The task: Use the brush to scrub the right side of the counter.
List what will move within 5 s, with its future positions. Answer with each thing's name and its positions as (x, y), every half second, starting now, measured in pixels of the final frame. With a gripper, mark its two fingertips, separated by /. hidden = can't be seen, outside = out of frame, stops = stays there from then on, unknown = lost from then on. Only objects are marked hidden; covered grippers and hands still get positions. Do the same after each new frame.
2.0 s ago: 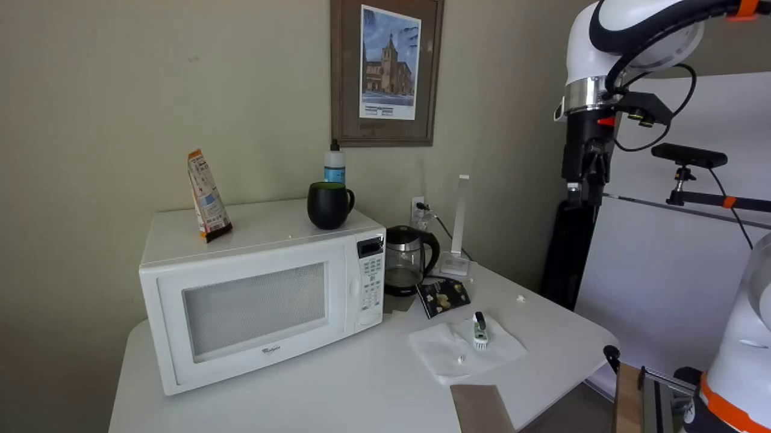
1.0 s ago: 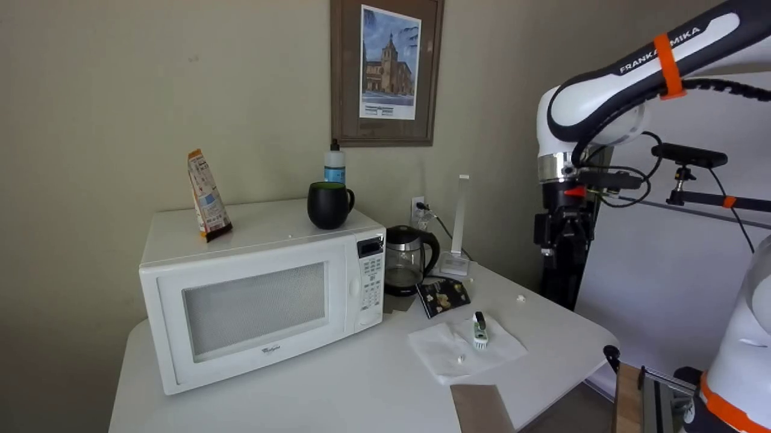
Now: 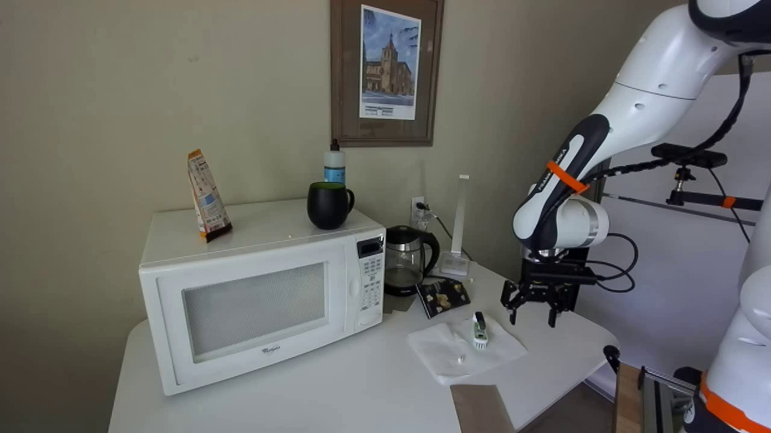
gripper: (551, 324)/(515, 323) (542, 331)/(507, 329) (526, 330)/(491, 323) (502, 329)/(470, 322) (493, 326)/(463, 320) (488, 322)/(460, 316) (482, 321)/(462, 317) (479, 319)/(464, 316) (481, 315)/(463, 313) (477, 317)/(469, 316) (477, 317)/(470, 316)

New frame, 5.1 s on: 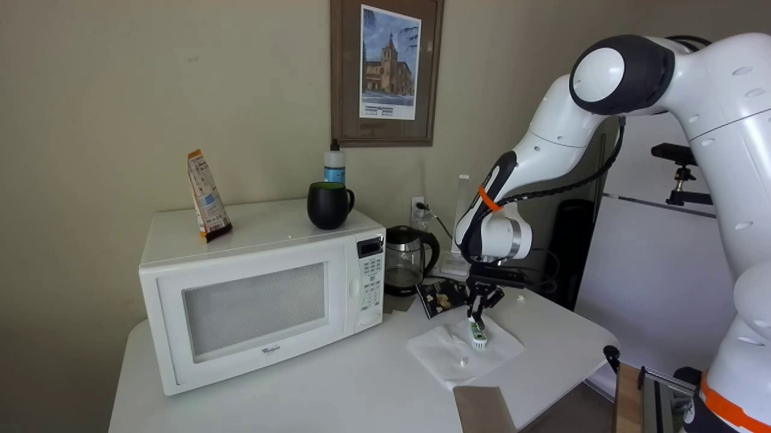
green and white scrub brush: (477, 331) (478, 324) (479, 317) (490, 305) (492, 302) (493, 294) (504, 306) (535, 304) (540, 306) stops
white paper towel: (464, 350) (464, 343) (465, 336) (477, 324) (482, 330) stops
small white lump: (463, 363) (462, 356) (462, 348) (470, 336) (475, 340) stops
gripper: (478, 318)/(470, 317) (480, 322)/(472, 321) (478, 314)/(471, 313) (493, 297)/(486, 296) (498, 298)/(491, 296) (497, 288)/(489, 286) (508, 300)/(500, 298) (540, 299)/(532, 297) (559, 310)/(551, 309) (570, 309)/(562, 307) (551, 304)/(545, 301)

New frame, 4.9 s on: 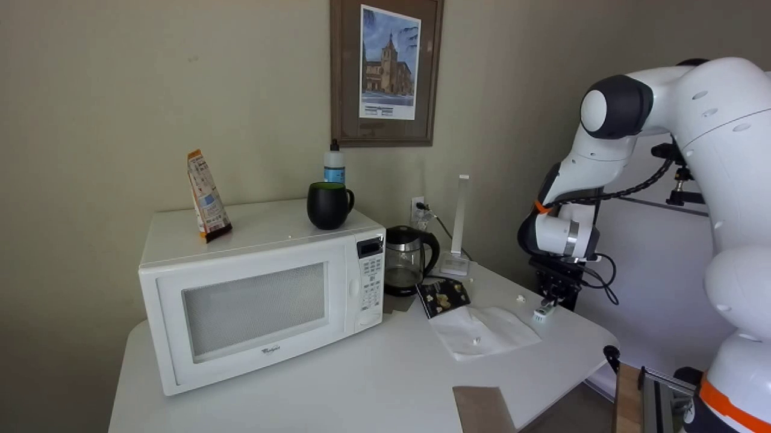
green and white scrub brush: (546, 308) (534, 311) (561, 320) (556, 315) (551, 309) (554, 310) (561, 312) (557, 311) (532, 304) (508, 296) (492, 290)
white paper towel: (483, 332) (483, 332) (483, 332) (483, 332) (483, 332) (483, 332) (483, 332) (480, 332) (472, 333) (463, 334) (457, 336)
small white lump: (476, 342) (476, 342) (473, 342) (473, 342) (473, 342) (473, 342) (473, 342) (471, 343) (464, 345) (457, 348) (453, 350)
gripper: (555, 305)/(548, 301) (541, 308)/(534, 305) (569, 317)/(561, 315) (581, 313)/(573, 311) (561, 307)/(553, 304) (550, 314)/(543, 312) (570, 318)/(562, 317) (570, 310)/(562, 308) (549, 308)/(542, 306) (511, 295)/(504, 292) (500, 287)/(493, 284)

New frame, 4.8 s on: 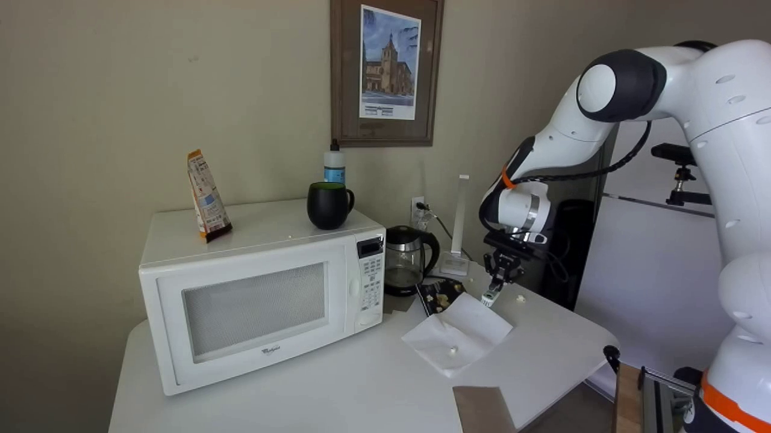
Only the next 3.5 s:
green and white scrub brush: (493, 291) (490, 287) (480, 296) (472, 309) (469, 319) stops
gripper: (500, 290)/(493, 287) (502, 283)/(496, 280) (481, 294)/(474, 291) (476, 306)/(469, 304) (476, 318)/(468, 316) (486, 316)/(462, 309) (492, 286)/(464, 277) (500, 268)/(475, 261)

